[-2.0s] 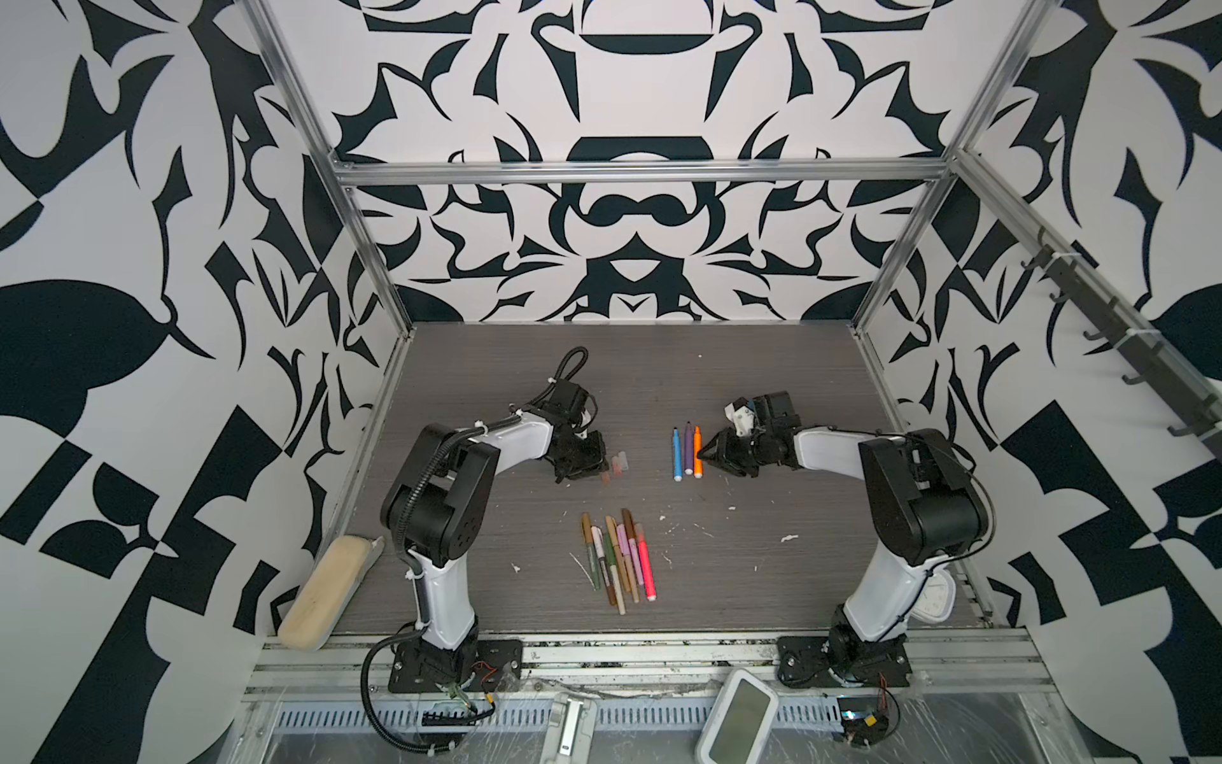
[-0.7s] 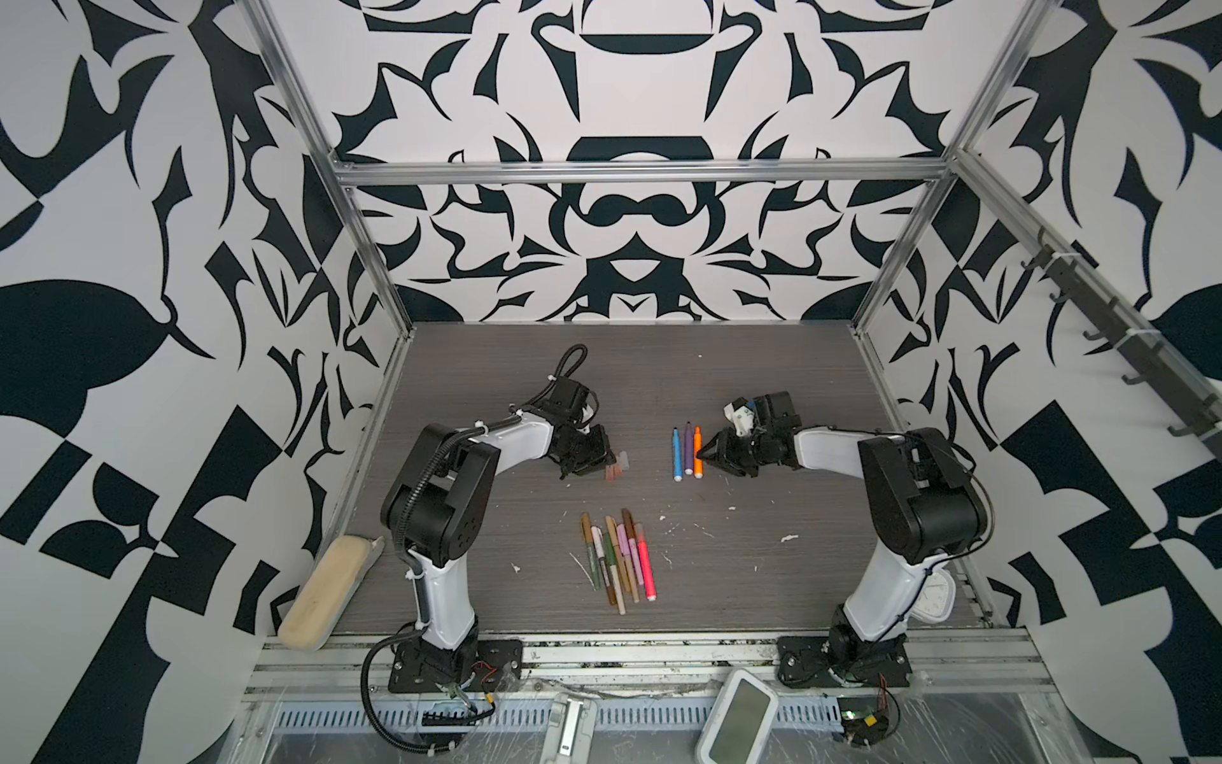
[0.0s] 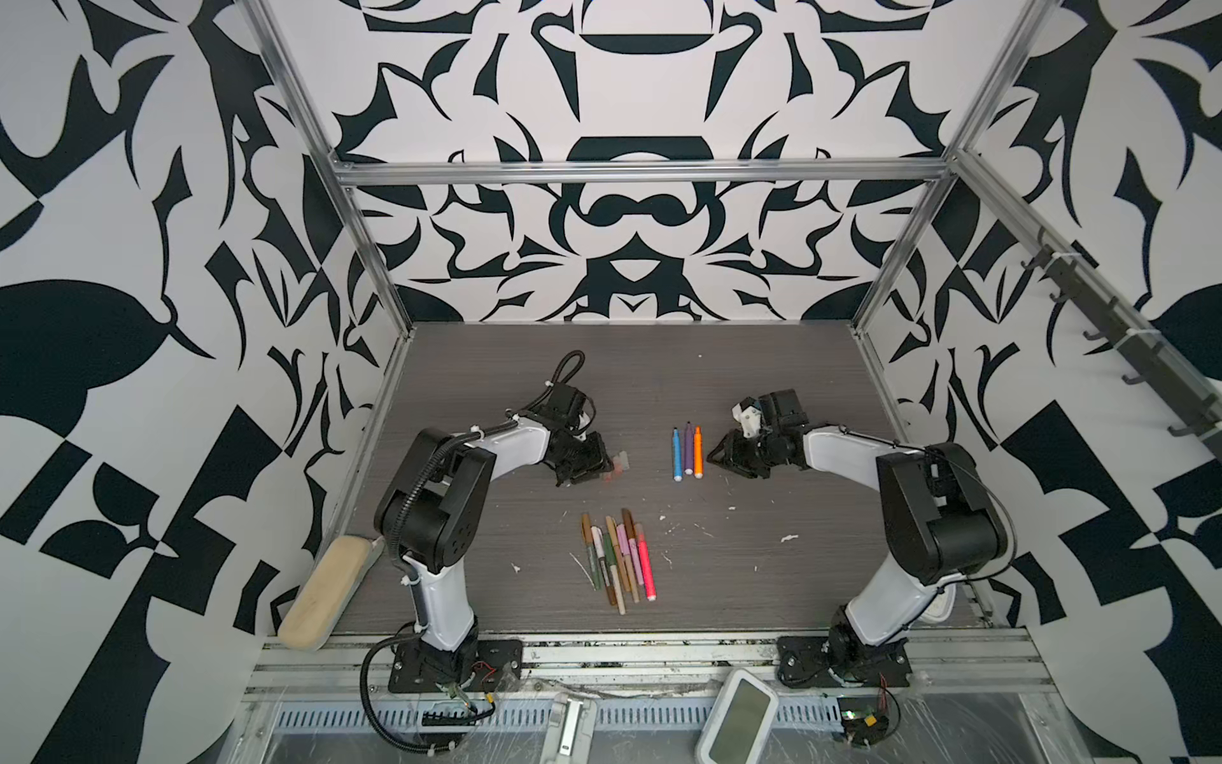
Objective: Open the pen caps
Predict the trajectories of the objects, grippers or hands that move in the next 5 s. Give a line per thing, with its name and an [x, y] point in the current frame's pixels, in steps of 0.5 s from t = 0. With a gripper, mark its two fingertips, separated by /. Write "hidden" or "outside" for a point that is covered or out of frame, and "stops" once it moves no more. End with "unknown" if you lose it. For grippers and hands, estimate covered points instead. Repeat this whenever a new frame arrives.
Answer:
robot's left gripper: [599, 473]/[613, 467] [604, 473]/[618, 466] [606, 474]/[619, 467] [606, 474]/[620, 466] [606, 469]/[620, 461] [605, 469]/[619, 462] [590, 446]/[605, 439] [578, 468]/[592, 459] stops
robot's right gripper: [708, 459]/[718, 464] [710, 458]/[721, 463] [712, 452]/[723, 457] [713, 447]/[724, 452] [714, 448]/[725, 453] [710, 454]/[722, 457] [657, 568]/[671, 561] [649, 586]/[664, 579] [644, 585]/[659, 578] [637, 584]/[651, 577] [660, 574]/[674, 569]

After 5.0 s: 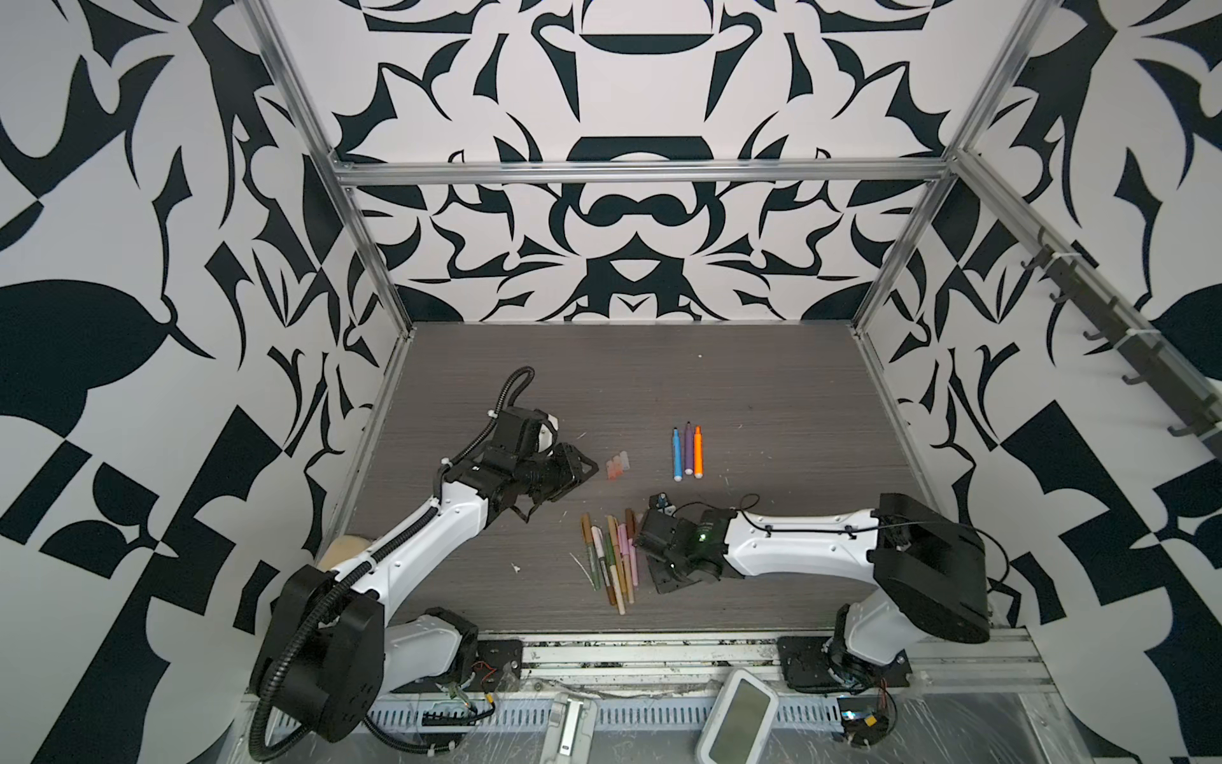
hot pink marker: hidden hidden hidden [671, 504] [664, 509] [665, 513] [669, 517] [679, 524] [690, 531] [697, 528] [702, 522]
translucent pink cap: hidden hidden hidden [664, 470] [656, 476] [653, 478] hidden hidden [571, 432] [574, 450] [581, 473]
robot's left gripper: [584, 477]/[598, 468] [616, 493]/[630, 485] [644, 491]/[664, 479] [646, 475]/[662, 464] [648, 483]/[664, 473] [660, 476]/[661, 475] [660, 478]/[664, 475] [653, 465]/[658, 463] [561, 381]/[566, 378] [565, 451]/[570, 448] [581, 471]/[585, 468]
robot's right gripper: [660, 573]/[674, 569] [684, 539]/[689, 538] [671, 524]/[675, 524] [677, 529]/[681, 529] [665, 531]/[669, 531] [666, 535]/[669, 535] [660, 524]/[669, 524] [655, 515]/[658, 515] [679, 546]/[684, 546] [686, 528]/[691, 528] [694, 528]/[699, 529]

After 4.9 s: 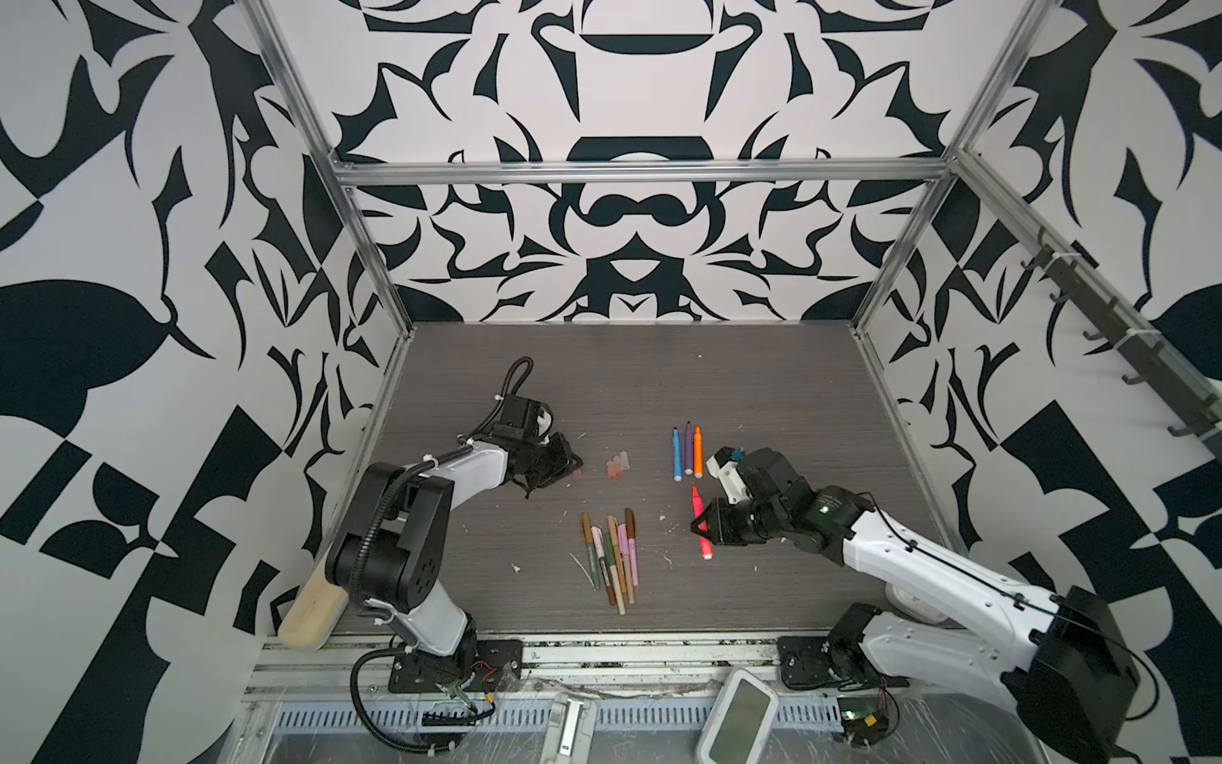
hot pink marker: [701, 521] [705, 525] [707, 526] [708, 525] [707, 517] [719, 485] [731, 453] [731, 449] [730, 444] [724, 441] [714, 445]
robot's left gripper: [577, 467]/[581, 464] [590, 472]/[594, 469] [600, 469]/[605, 466] [597, 471]/[607, 465] [594, 463]/[607, 455] [519, 441]/[549, 436] [469, 475]/[508, 468] stops
robot's right gripper: [693, 527]/[698, 527] [697, 533]/[702, 533] [699, 532]/[703, 532] [701, 533]/[705, 534] [698, 524]/[703, 524] [716, 472]/[721, 473] [726, 453]/[730, 454] [725, 448]/[730, 449] [724, 447]/[728, 448] [719, 445]/[723, 446] [706, 446]/[713, 449]

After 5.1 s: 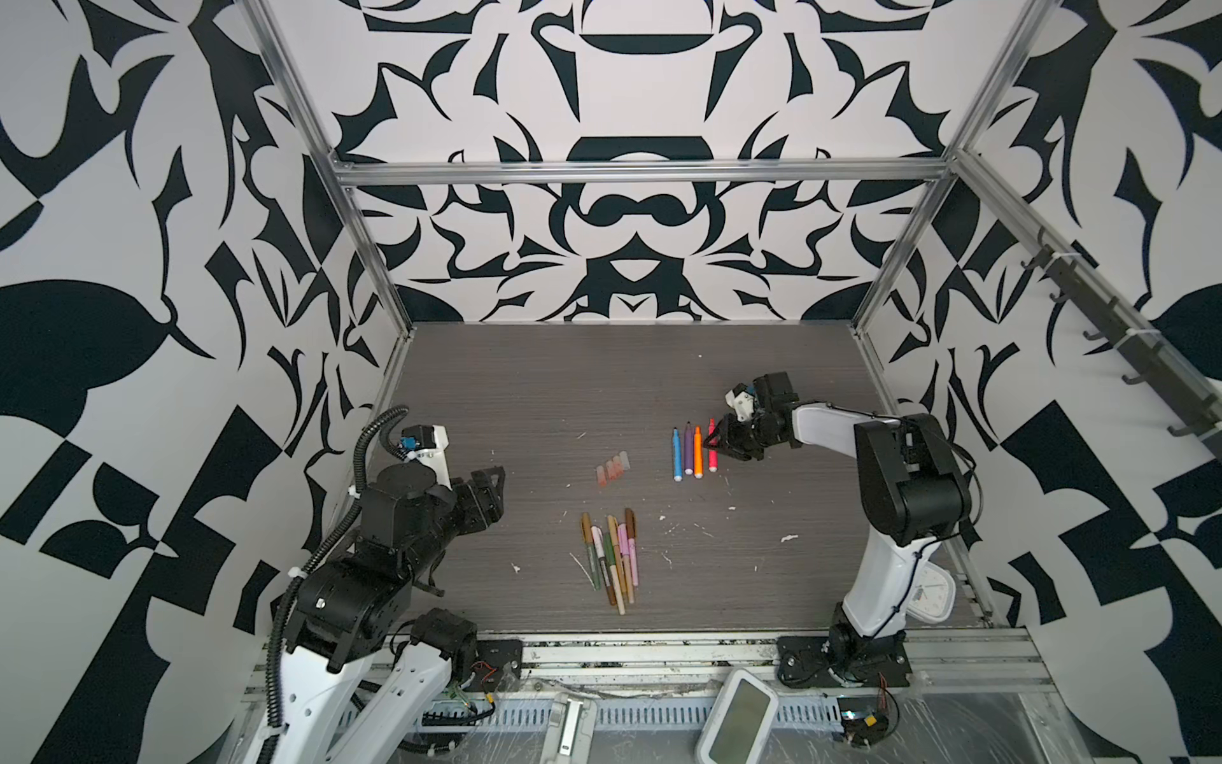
robot's left gripper: [464, 481]/[504, 472] [492, 430]/[532, 420] [520, 376]/[556, 367] [516, 380]/[550, 366] [456, 431]/[500, 412] [469, 471]/[512, 454] [473, 485]/[517, 475] stops
robot's right gripper: [703, 445]/[713, 449] [708, 451]/[723, 457] [720, 436]/[735, 440] [722, 437]/[737, 442] [723, 434]/[739, 438] [689, 503]/[705, 500] [684, 562]/[703, 556] [642, 561]/[660, 554] [629, 565]/[640, 560] [640, 562]/[652, 558] [657, 557]/[661, 556]

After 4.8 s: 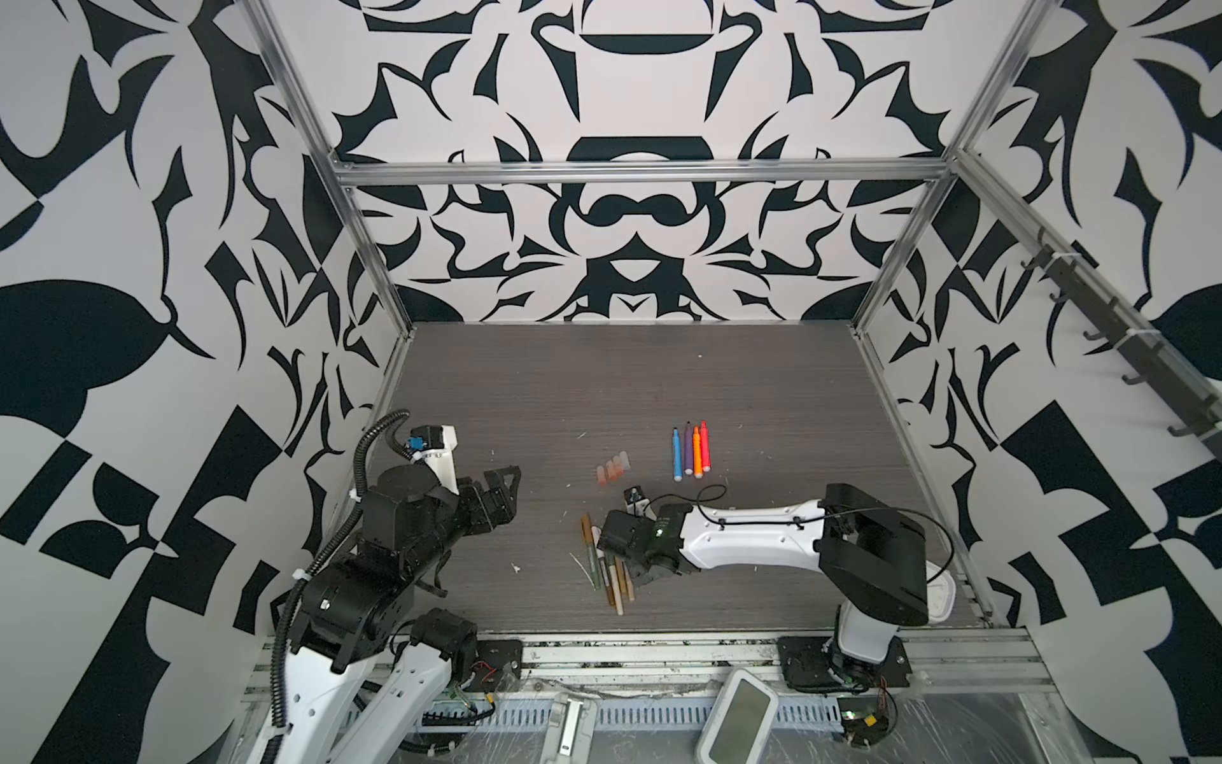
light pink pen: hidden [682, 518] [659, 531] [638, 544] [633, 543] [632, 544] [631, 544] [632, 552] [659, 572] [668, 570] [677, 569]
brown pen cap: hidden [668, 489] [644, 499] [622, 512] [618, 510] [618, 511] [617, 511] [571, 397] [561, 406] [560, 448] [561, 480]
robot's left gripper: [472, 480]/[519, 471] [519, 482]/[549, 470] [581, 497]/[605, 484] [608, 496]/[625, 488] [611, 501]/[628, 492] [624, 495]/[627, 493] [624, 494]/[628, 492] [572, 385]/[577, 383] [561, 422]/[565, 420] [558, 464]/[563, 462] [560, 473]/[564, 471]
robot's right gripper: [647, 560]/[656, 556] [682, 529]/[686, 528] [660, 542]/[663, 541] [640, 554]/[643, 553] [634, 550]/[637, 550] [634, 550]/[638, 549] [626, 546]/[633, 544] [626, 554]/[630, 553] [653, 567]/[656, 566] [662, 567]/[666, 566] [669, 571]/[673, 570]

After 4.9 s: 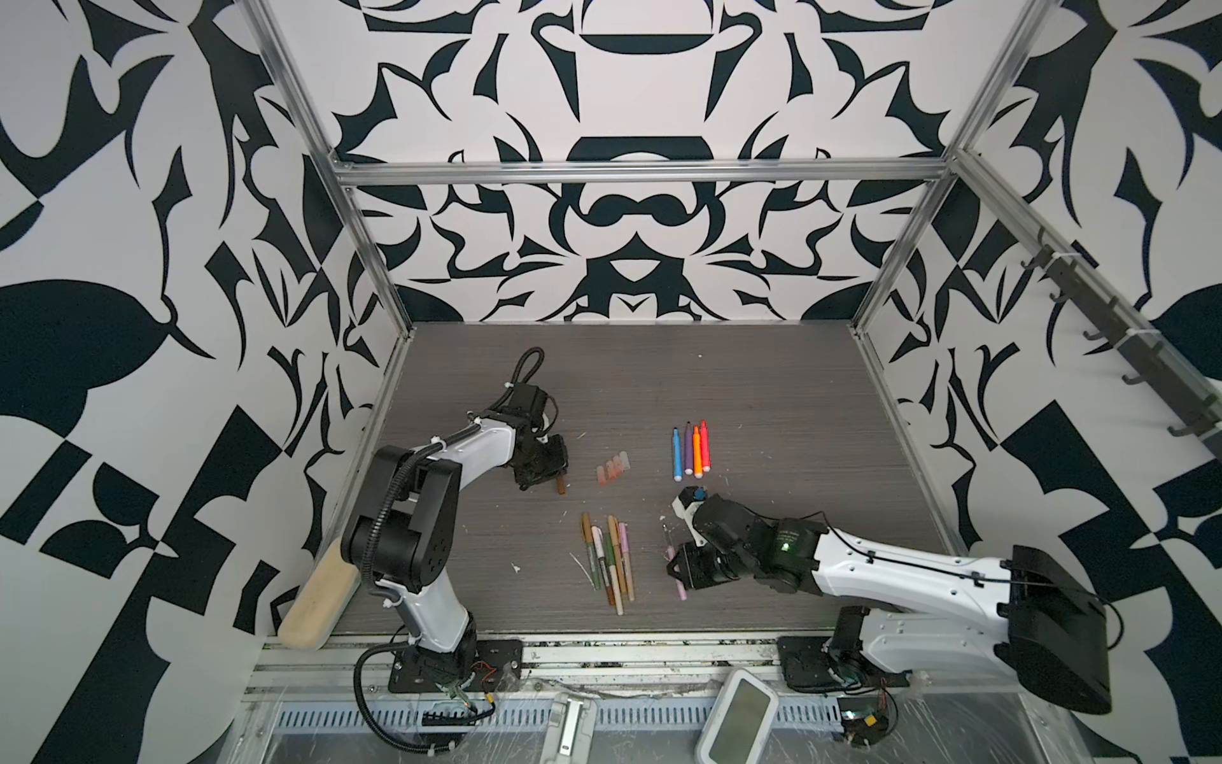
light pink pen: [676, 569] [680, 567] [685, 565] [698, 543] [717, 512] [727, 500] [730, 475] [724, 463] stops
brown pen cap: [559, 481] [565, 476] [571, 471] [577, 471] stops
robot's left gripper: [559, 473]/[564, 471] [562, 470]/[568, 468] [557, 471]/[574, 465] [558, 464]/[578, 456] [565, 463]/[575, 459] [561, 464]/[581, 455] [521, 476]/[551, 468] stops
robot's right gripper: [669, 571]/[673, 570] [670, 570]/[674, 570] [670, 571]/[674, 570] [696, 530]/[700, 529] [706, 516]/[711, 516] [730, 496]/[734, 496] [721, 467]/[725, 468] [714, 458]/[725, 460] [714, 451]/[724, 453] [661, 576]/[671, 571] [629, 584]/[643, 577]

